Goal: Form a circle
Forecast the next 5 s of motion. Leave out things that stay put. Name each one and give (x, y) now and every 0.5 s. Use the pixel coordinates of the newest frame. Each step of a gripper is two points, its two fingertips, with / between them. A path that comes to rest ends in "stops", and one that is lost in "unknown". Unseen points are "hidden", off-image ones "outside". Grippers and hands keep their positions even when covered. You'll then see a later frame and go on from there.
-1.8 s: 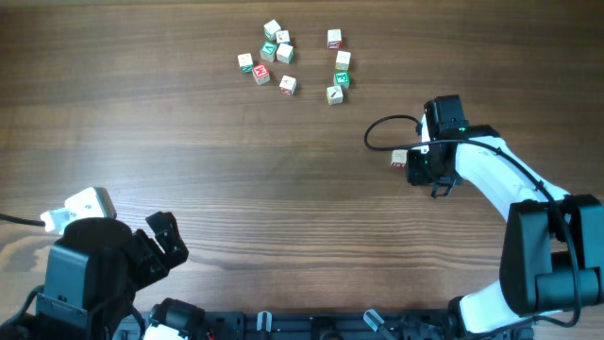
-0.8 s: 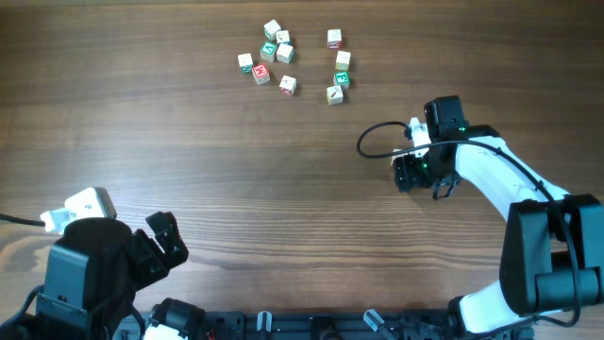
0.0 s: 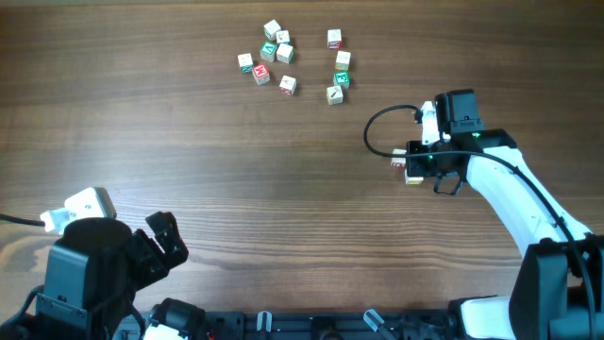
robot's right gripper: (411, 161)/(412, 161) (412, 160)/(412, 160) (411, 160)/(411, 160) (410, 161)/(411, 161) (409, 163)/(410, 163) (411, 163)/(411, 163) (418, 153)/(418, 153) (429, 168)/(429, 168) (424, 164)/(424, 164) stops

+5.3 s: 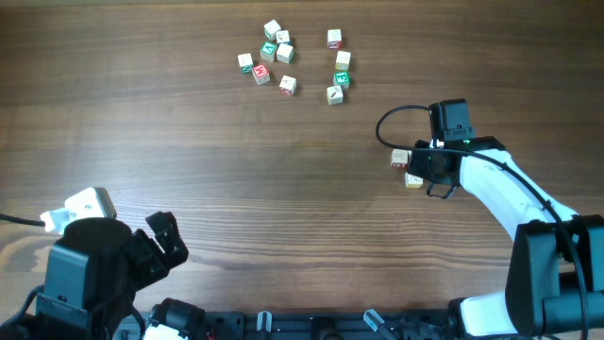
robot's right gripper: (422, 168)/(422, 168) (422, 184)/(446, 197) (398, 174)/(423, 188) (407, 180)/(417, 184) (409, 171)/(418, 178) (405, 168)/(420, 180) (416, 180)/(419, 183) (417, 196)/(417, 196) (423, 182)/(423, 182) (421, 178)/(421, 179) (415, 186)/(416, 186)

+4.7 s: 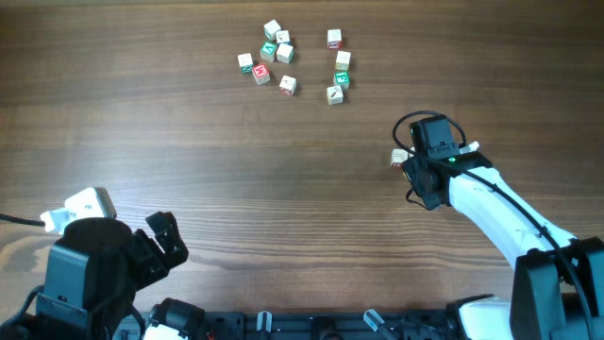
robot's right gripper: (419, 180)/(419, 180) (414, 181)/(414, 181) (395, 174)/(396, 174) (390, 169)/(390, 169) (404, 162)/(404, 162) stops

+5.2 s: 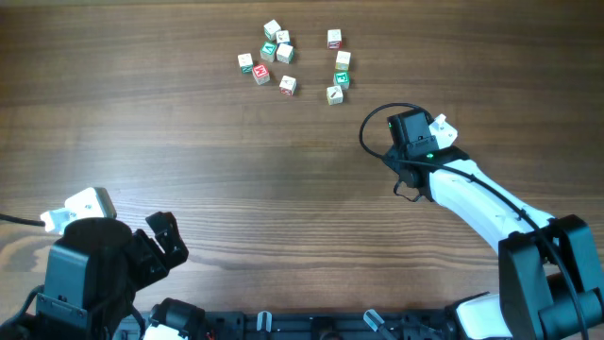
robot's right gripper: (404, 159)/(404, 159) (397, 149)/(410, 159) (394, 150)/(405, 157) (392, 151)/(406, 161) (391, 149)/(406, 158) (390, 147)/(405, 156) (390, 145)/(405, 154) (389, 149)/(408, 158) (389, 148)/(408, 158) stops

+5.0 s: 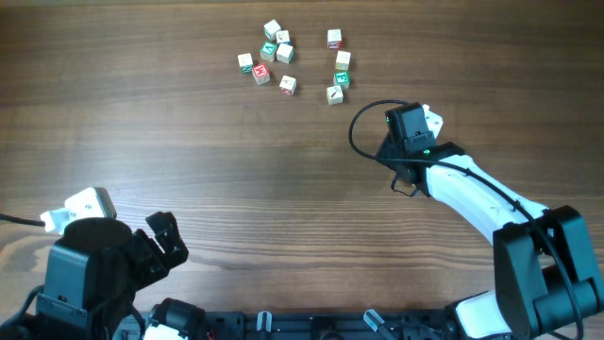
robot's right gripper: (385, 147)/(404, 157) (384, 147)/(404, 157) (384, 145)/(405, 156) (384, 145)/(405, 155) (384, 144)/(405, 155) (380, 143)/(409, 157) (379, 144)/(409, 159) (380, 145)/(407, 158) (398, 129)/(426, 145) (399, 126)/(425, 143) (395, 126)/(421, 143)

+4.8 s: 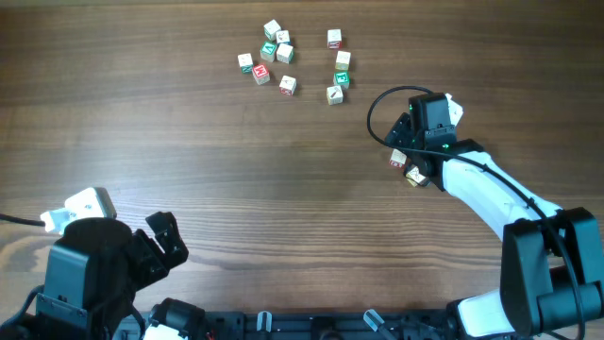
robot's right gripper: (396, 129)/(422, 146) (397, 124)/(423, 141) (397, 126)/(424, 144) (397, 127)/(424, 144) (395, 127)/(422, 144) (407, 141)/(440, 167) (417, 196)/(418, 196) (423, 188)/(423, 189) (420, 182)/(420, 182) (414, 183)/(414, 183) (411, 181)/(411, 182)

